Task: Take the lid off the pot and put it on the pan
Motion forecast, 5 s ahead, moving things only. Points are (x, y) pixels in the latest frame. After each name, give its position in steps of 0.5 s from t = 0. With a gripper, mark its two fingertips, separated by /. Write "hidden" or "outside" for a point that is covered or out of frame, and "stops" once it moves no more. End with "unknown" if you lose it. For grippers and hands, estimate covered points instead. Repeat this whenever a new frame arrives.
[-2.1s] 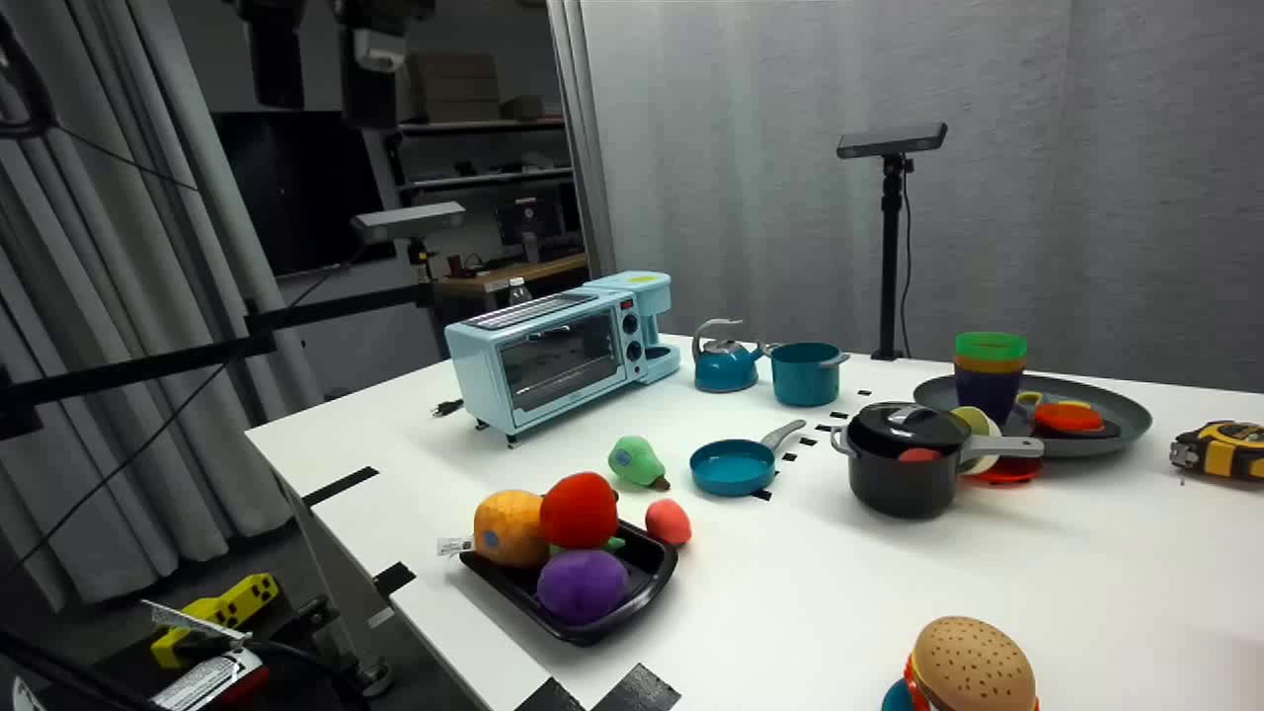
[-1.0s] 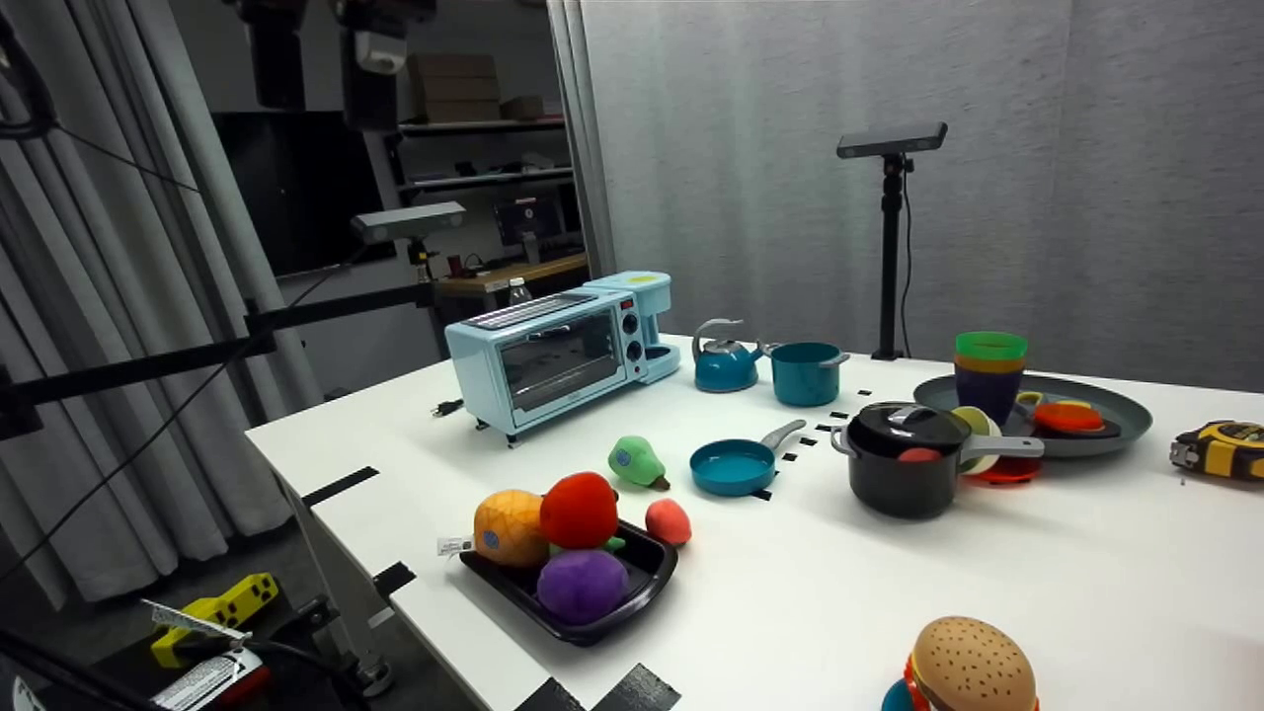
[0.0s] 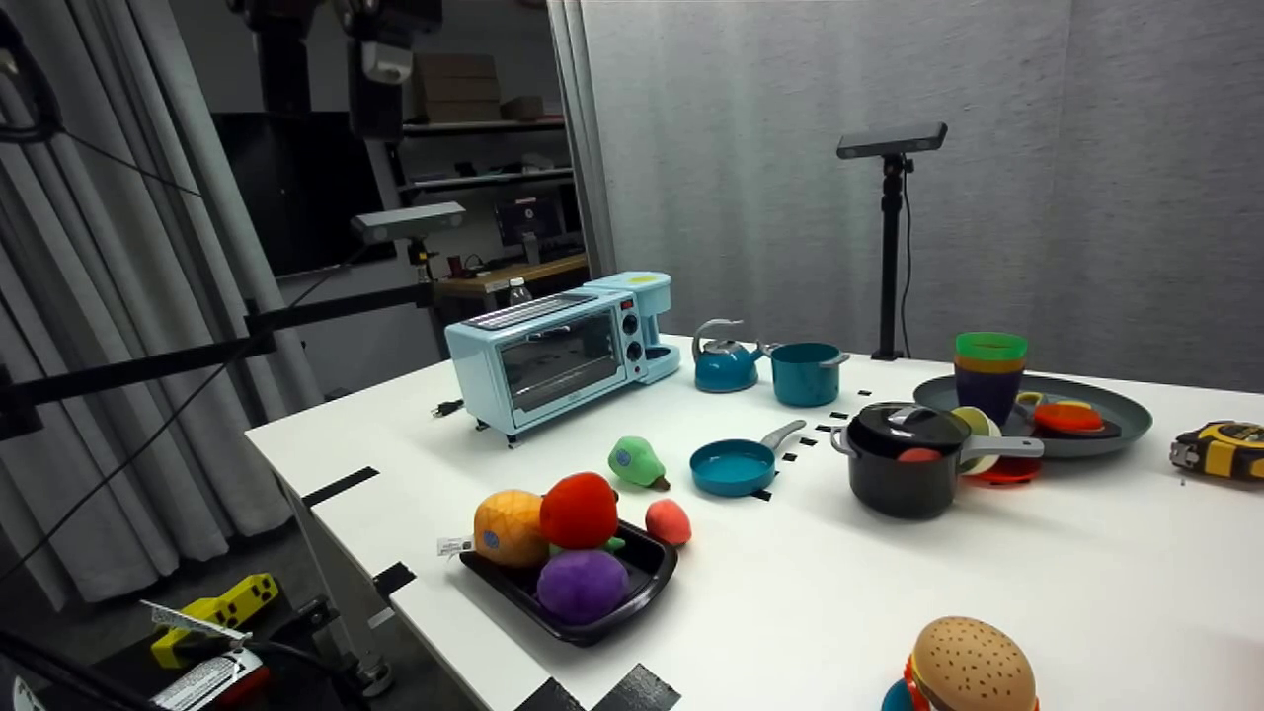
gripper: (373, 139)/(291, 116) (508, 212)/(420, 191) (661, 253)/(561, 244) (693, 274)/(591, 267) (692, 276)/(590, 269) (698, 271)/(596, 266) (745, 250)/(641, 254) (764, 258)/(662, 260) (762, 259)/(661, 261) (744, 323)/(660, 315) (796, 355)/(722, 344)

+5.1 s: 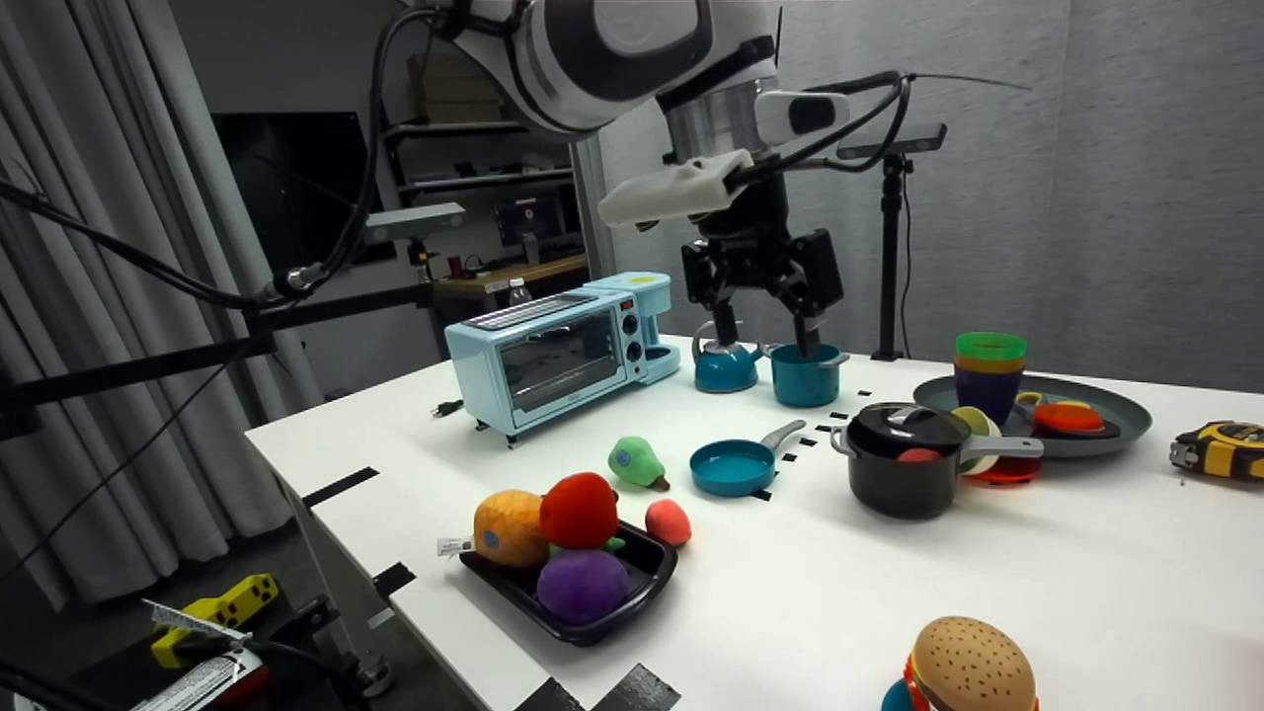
gripper: (807, 354)/(733, 343) (883, 341)/(806, 331) (901, 343)/(823, 332) (898, 348)/(820, 337) (880, 372)/(809, 358) (903, 388)/(837, 371) (936, 393)/(871, 375) (947, 401)/(885, 379) (954, 411)/(894, 389) (948, 429)/(896, 407) (934, 417)/(915, 409)

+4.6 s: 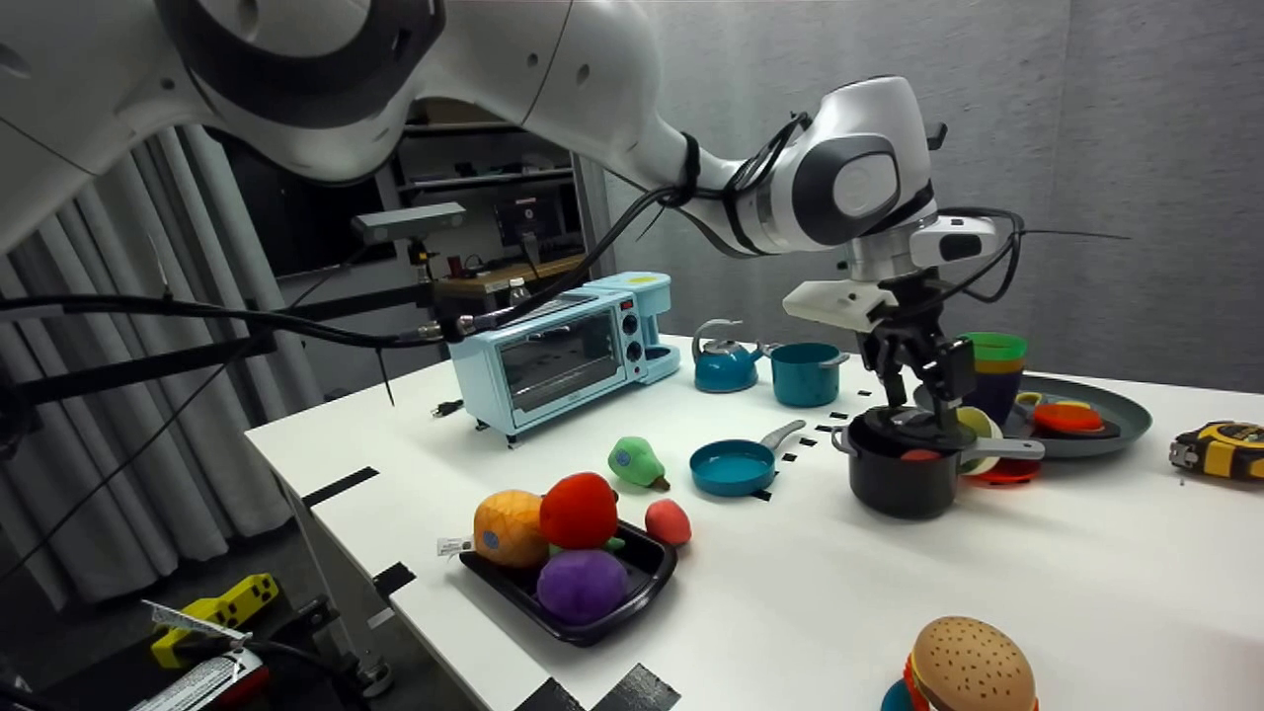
glass pot lid: (918, 427) (916, 416) (913, 406) (870, 368) (813, 384) (785, 399) (760, 413) (733, 429) (732, 438) stops
gripper: (945, 426)/(899, 406) (932, 416)/(920, 410) (928, 403)/(919, 399) (884, 359)/(875, 356) (823, 374)/(814, 373) (786, 397)/(777, 397) (768, 403)/(759, 404) (738, 420)/(729, 420) (737, 426)/(727, 426) stops

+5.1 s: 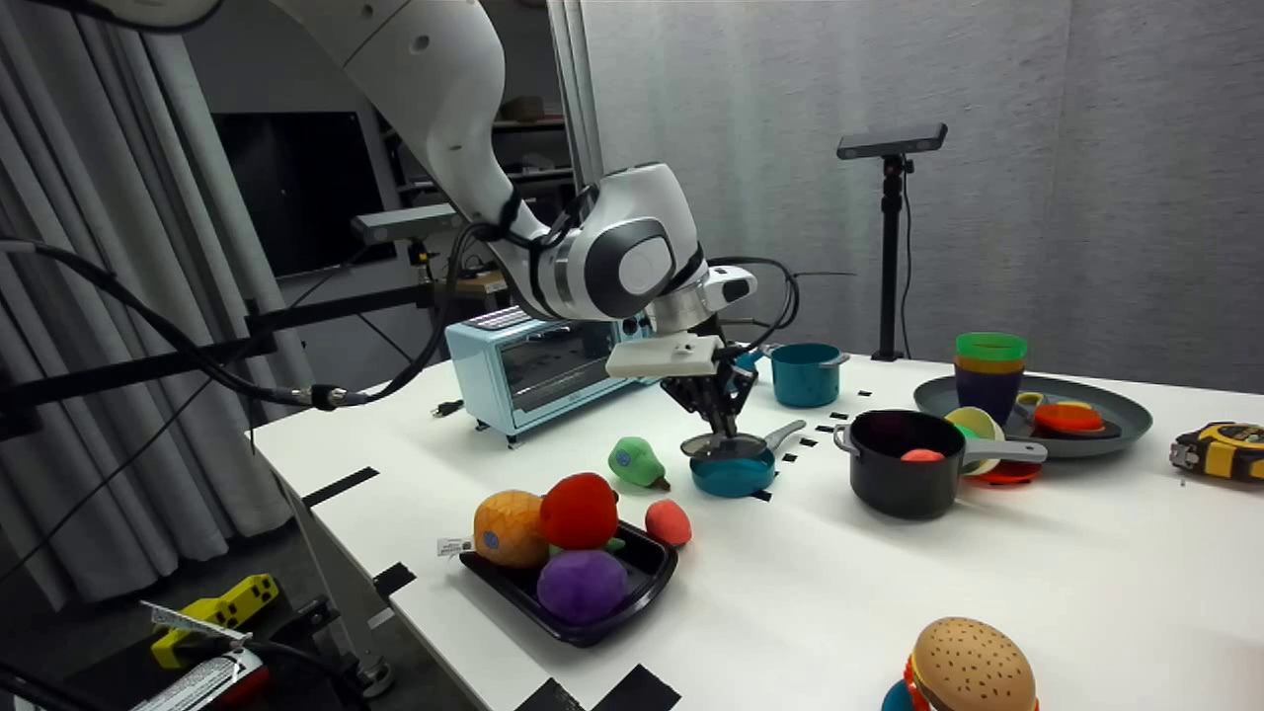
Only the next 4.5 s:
gripper: (730, 432)/(721, 431) (731, 436)/(722, 436) (736, 441)/(727, 440) (749, 441)/(717, 438) (762, 433)/(705, 428) (766, 418)/(710, 415) (767, 393)/(710, 392) (767, 354)/(710, 357) (763, 330)/(707, 335) (755, 328)/(699, 333)

